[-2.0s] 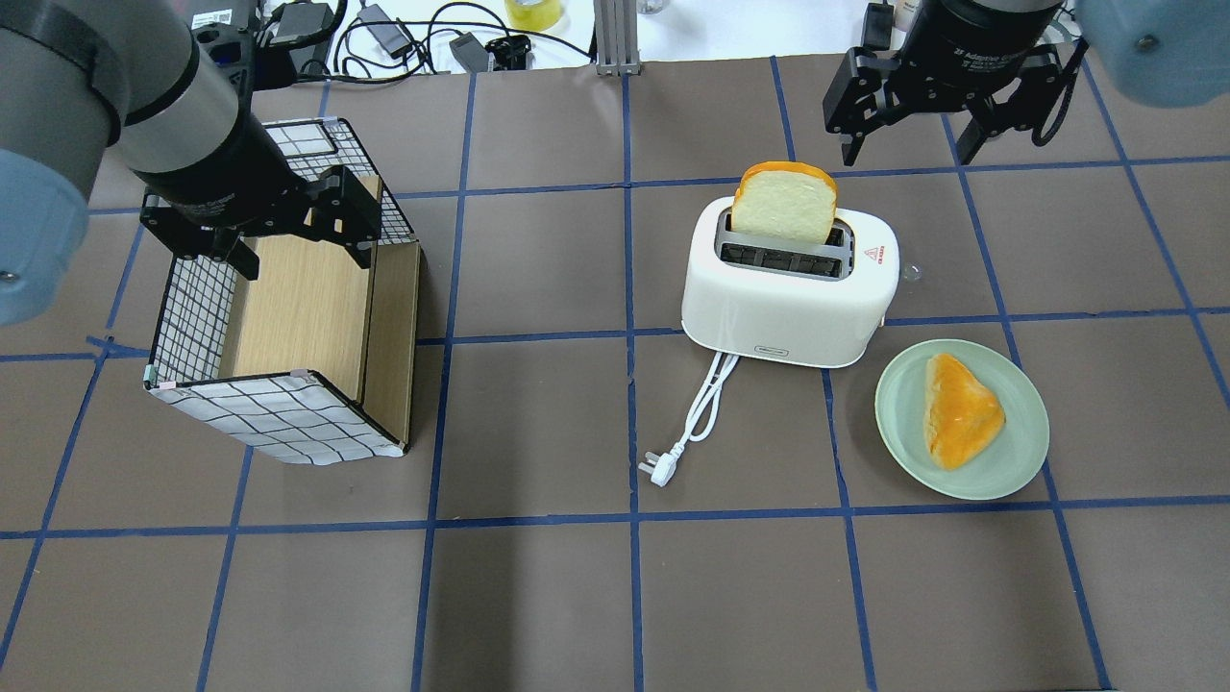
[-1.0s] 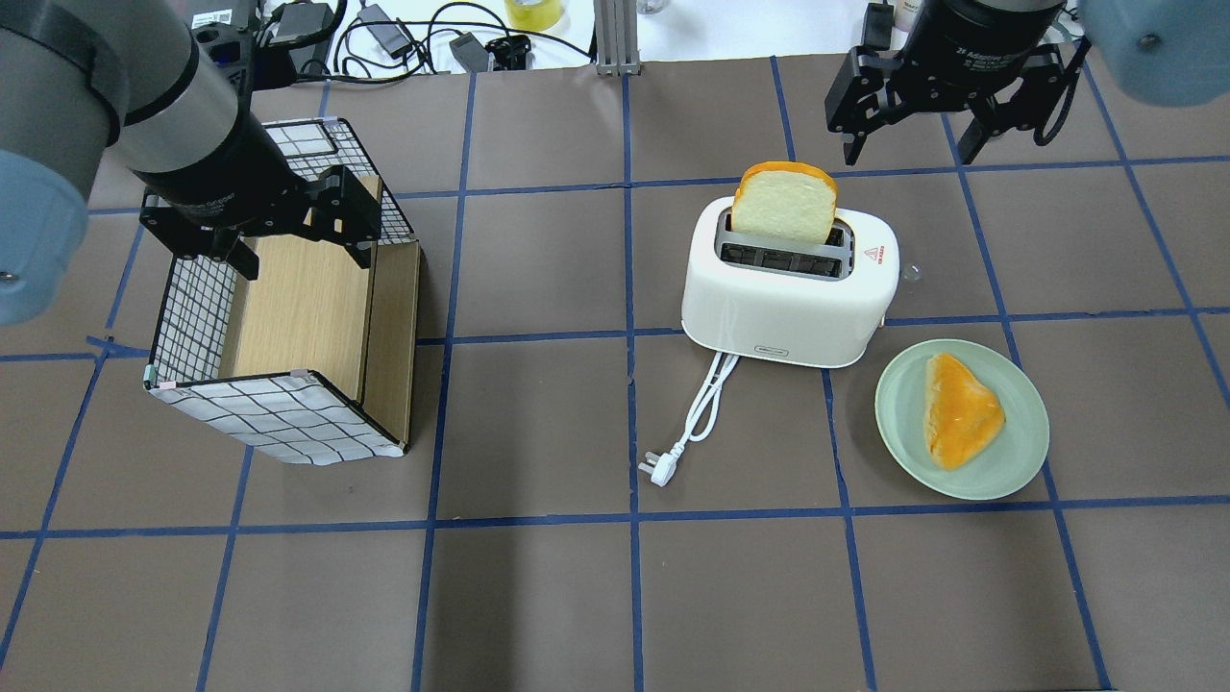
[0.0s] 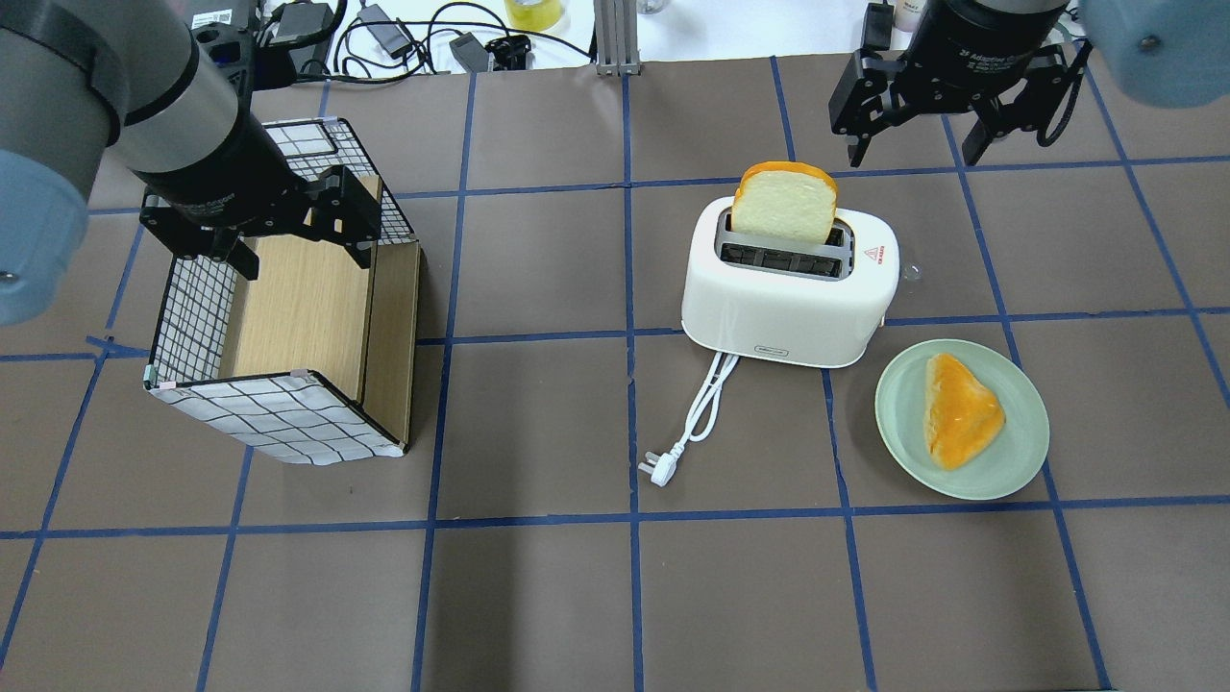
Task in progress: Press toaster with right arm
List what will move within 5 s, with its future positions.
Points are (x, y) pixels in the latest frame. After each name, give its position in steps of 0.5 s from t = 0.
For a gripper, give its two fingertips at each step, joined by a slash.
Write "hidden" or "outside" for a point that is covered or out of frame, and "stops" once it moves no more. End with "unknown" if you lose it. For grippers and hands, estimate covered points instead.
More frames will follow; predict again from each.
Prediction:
robot's right gripper: (858, 159)/(963, 158) (870, 159)/(974, 150) (872, 158)/(976, 150) (862, 160)/(964, 155) (850, 162)/(952, 158) (888, 157)/(989, 145) (983, 148)/(1077, 146) (1010, 188)/(1068, 201) (974, 208)/(979, 210) (946, 215)/(946, 215) (922, 225)/(922, 225)

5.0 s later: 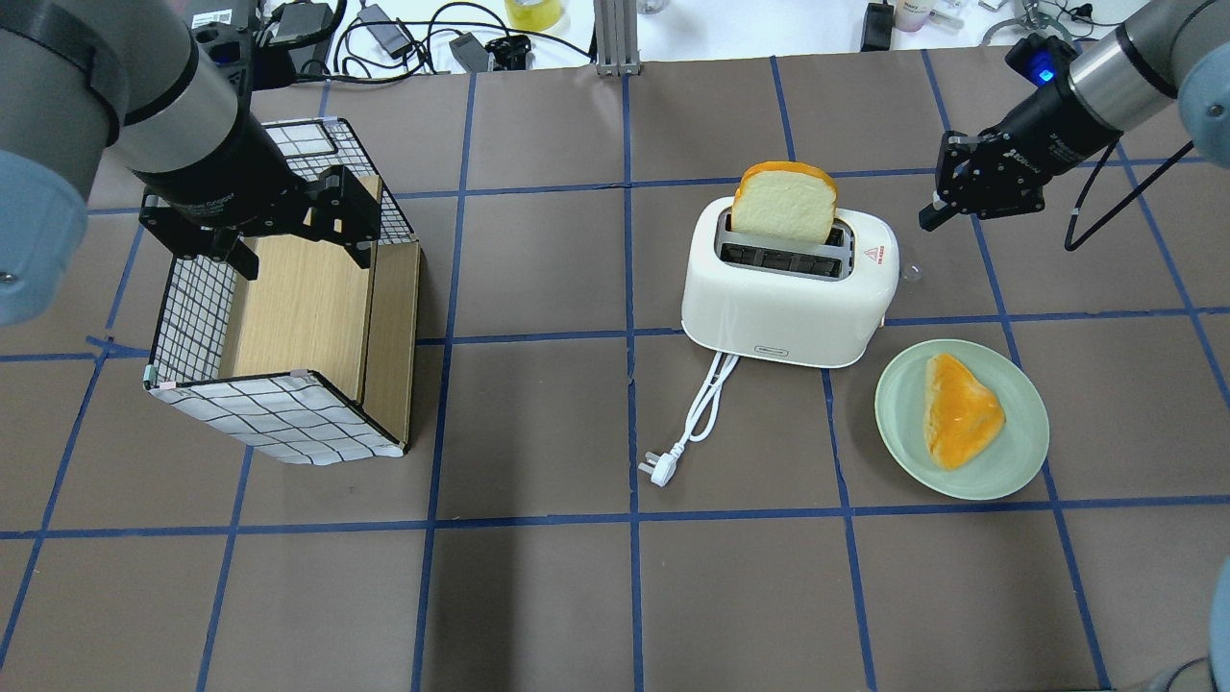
bread slice: (784, 206) (784, 206) (784, 206) (784, 206) (784, 208) (783, 216) (782, 224) (782, 230) (780, 236) (779, 244) (781, 232)
clear toaster lever: (911, 273) (911, 273) (911, 273) (911, 273) (910, 275) (906, 281) (903, 287) (898, 291) (896, 294) hidden (903, 279)
robot's right gripper: (921, 227)/(922, 227) (925, 244)/(925, 244) (921, 258)/(921, 258) (913, 267)/(914, 267) (912, 265)/(913, 265) (908, 274)/(908, 274) (904, 280)/(904, 280) (900, 283)/(900, 283) (893, 285)/(893, 285) (888, 293)/(888, 294) (901, 278)/(901, 278)

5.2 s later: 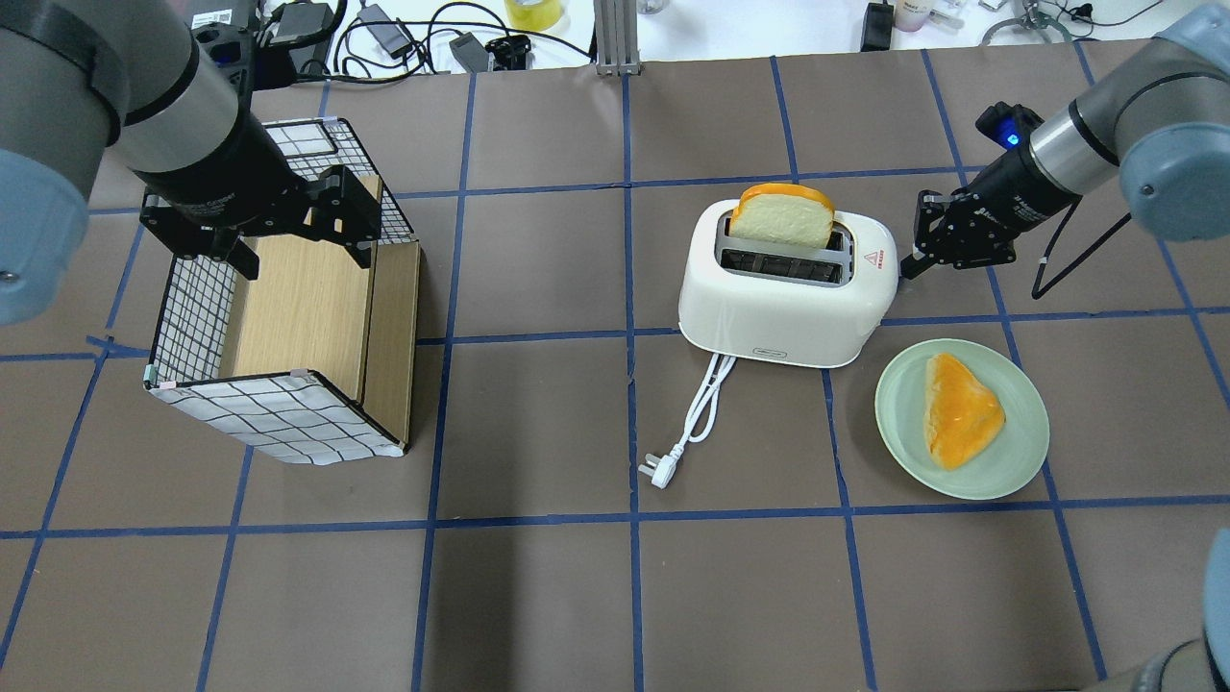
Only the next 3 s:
robot's right gripper: (906, 271)/(906, 271) (938, 251)/(938, 251) (1020, 187)/(1020, 187) (1010, 156)/(1017, 158) (882, 144)/(976, 153) (868, 141)/(981, 142) (841, 146)/(949, 151)

